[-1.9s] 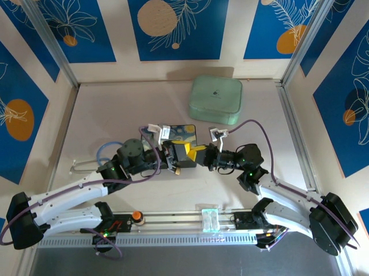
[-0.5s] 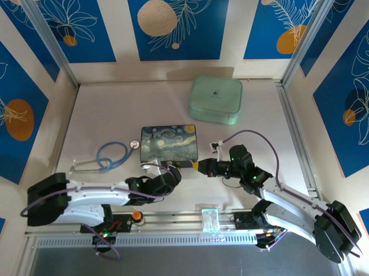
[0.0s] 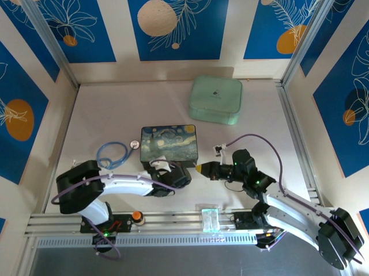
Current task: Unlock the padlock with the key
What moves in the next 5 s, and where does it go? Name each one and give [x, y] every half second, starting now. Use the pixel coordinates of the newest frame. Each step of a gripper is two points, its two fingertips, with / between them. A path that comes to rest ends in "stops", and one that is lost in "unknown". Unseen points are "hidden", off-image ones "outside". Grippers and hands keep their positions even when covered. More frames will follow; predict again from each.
small silver key: [195, 166] [199, 167] [201, 168] [200, 169] [199, 171] [195, 172] [190, 174] [185, 178] [181, 179] stops
robot's left gripper: [166, 178]/[180, 170] [169, 174]/[179, 170] [162, 178]/[170, 174] [159, 176]/[169, 173] [162, 172]/[174, 169] [163, 171]/[171, 170] [165, 172]/[169, 171] [168, 173]/[172, 171] [173, 171]/[176, 169] [174, 170]/[174, 169] [171, 170]/[172, 169]
robot's right gripper: [198, 167]/[198, 167] [202, 168]/[202, 168] [203, 170]/[203, 170] [202, 171]/[202, 171] [201, 173]/[201, 173] [197, 174]/[197, 174] [193, 175]/[193, 175] [188, 180]/[188, 180] [184, 182]/[184, 182] stops

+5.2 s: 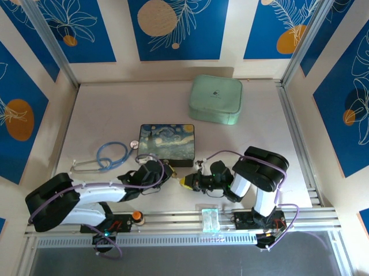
Starry Night tin box: [166, 145] [165, 145] [165, 145] [165, 145] [165, 145] [167, 144] [168, 143] [170, 143] [173, 142] [175, 142] [177, 143]
brass padlock: [171, 171] [171, 171] [170, 171] [170, 170] [172, 169] [174, 169] [176, 168] [178, 167] [180, 167] [182, 166] [184, 167]
small silver key: [179, 179] [178, 180] [176, 181] [176, 179] [178, 176] [180, 175] [182, 175] [184, 173] [186, 171] [188, 170] [189, 172]
robot's left gripper: [170, 170]/[171, 169] [170, 170]/[170, 169] [170, 170]/[170, 169] [170, 169]/[170, 169] [170, 169]/[170, 168] [170, 169]/[170, 168] [174, 169]/[174, 168] [180, 165]/[181, 165] stops
robot's right gripper: [181, 181]/[181, 181] [179, 179]/[179, 179] [178, 179]/[179, 180] [179, 179]/[179, 179] [178, 177]/[178, 177] [178, 176]/[178, 176] [181, 175]/[181, 175] [187, 172]/[187, 172] [190, 170]/[190, 170] [189, 168]/[189, 169] [189, 168]/[189, 172]

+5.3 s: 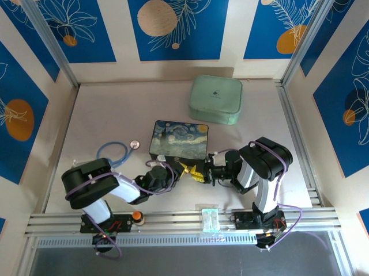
brass padlock: [184, 168] [186, 168] [186, 168] [185, 168] [184, 168] [183, 169] [184, 169] [184, 170] [183, 170] [182, 171] [178, 175]
small silver key: [190, 172] [191, 173] [192, 173] [192, 173] [190, 172] [188, 175] [189, 175] [189, 175] [188, 176] [188, 177] [182, 180]
robot's left gripper: [185, 168]/[185, 167] [185, 168]/[186, 167] [186, 167]/[186, 167] [186, 167]/[186, 167] [185, 167]/[185, 166] [182, 169]/[182, 169] [182, 170]/[183, 169] [184, 170]/[184, 169] [184, 169]/[184, 169] [183, 171]/[183, 170] [178, 173]/[179, 172]
robot's right gripper: [191, 171]/[192, 174] [192, 167]/[193, 172] [196, 170]/[196, 170] [195, 178]/[195, 178] [193, 174]/[193, 174] [191, 173]/[200, 172] [187, 179]/[191, 176] [189, 177]/[191, 175] [190, 175]/[195, 172] [191, 173]/[197, 171] [193, 169]/[200, 168]

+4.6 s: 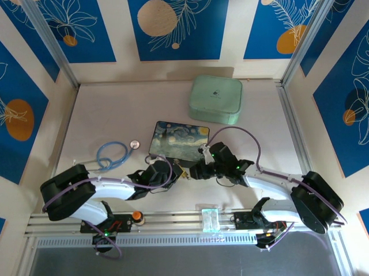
brass padlock: [182, 172] [177, 175] hidden hidden hidden hidden hidden [173, 177] hidden hidden hidden
small silver key: [188, 178] [180, 181] hidden hidden hidden hidden hidden [172, 182] hidden hidden hidden
robot's left gripper: [182, 171]/[182, 171] [176, 173]/[176, 173] [172, 173]/[176, 172] [168, 177]/[173, 177] [166, 176]/[171, 177] [170, 176]/[174, 178] [171, 178]/[176, 180] [162, 164]/[184, 170] [142, 139]/[163, 147] [142, 142]/[162, 150] [142, 143]/[163, 150]
robot's right gripper: [191, 171]/[197, 169] [193, 169]/[201, 168] [193, 170]/[201, 169] [193, 170]/[201, 169] [193, 170]/[201, 170] [195, 172]/[202, 171] [195, 172]/[202, 171] [189, 170]/[204, 170] [171, 172]/[186, 170] [172, 178]/[184, 176] [171, 178]/[182, 176]

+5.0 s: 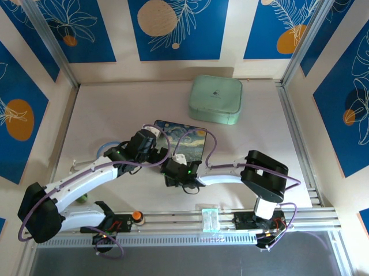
Starry Night tin box: [176, 144] [176, 145] [180, 146] [188, 147] [191, 146] [191, 143] [187, 137] stops
brass padlock: hidden hidden hidden hidden hidden hidden [198, 159] [200, 156] [202, 155] stops
robot's left gripper: [142, 143]/[163, 150] [142, 143]/[162, 150] [144, 140]/[162, 151] [167, 155]/[175, 172] [172, 154]/[177, 166] [174, 153]/[178, 165] [176, 154]/[179, 166] [178, 154]/[181, 166] stops
robot's right gripper: [171, 178]/[182, 176] [175, 177]/[182, 176] [182, 179]/[187, 178] [193, 181]/[198, 181] [194, 180]/[198, 180] [194, 175]/[198, 177] [198, 166]/[202, 168] [199, 162]/[202, 164] [202, 160]/[205, 162] [203, 160]/[206, 162] [204, 155]/[206, 158]

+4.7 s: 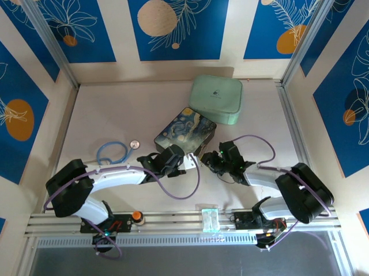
Starry Night tin box: [185, 135] [186, 135] [185, 134] [181, 132] [177, 130] [170, 129] stops
brass padlock: [202, 155] [206, 155] [210, 158] [213, 164] [218, 168] [222, 170] stops
small silver key: [202, 165] [207, 163] [209, 165] [212, 170] [218, 175] [223, 178] stops
robot's left gripper: [180, 154]/[183, 166] [180, 154]/[183, 166] [176, 151]/[181, 165] [165, 145]/[177, 160] [155, 143]/[169, 157] [137, 140]/[154, 151] [128, 139]/[149, 146] [110, 137]/[132, 139] [101, 136]/[122, 135] [106, 133]/[126, 133] [106, 133]/[126, 132]
robot's right gripper: [203, 159]/[206, 161] [206, 154]/[208, 157] [210, 159]/[212, 162] [210, 163]/[214, 165] [219, 173]/[225, 174] [220, 176]/[229, 176] [217, 169]/[233, 169] [230, 145]/[251, 146] [240, 136]/[259, 138] [238, 128]/[257, 129] [237, 127]/[256, 128]

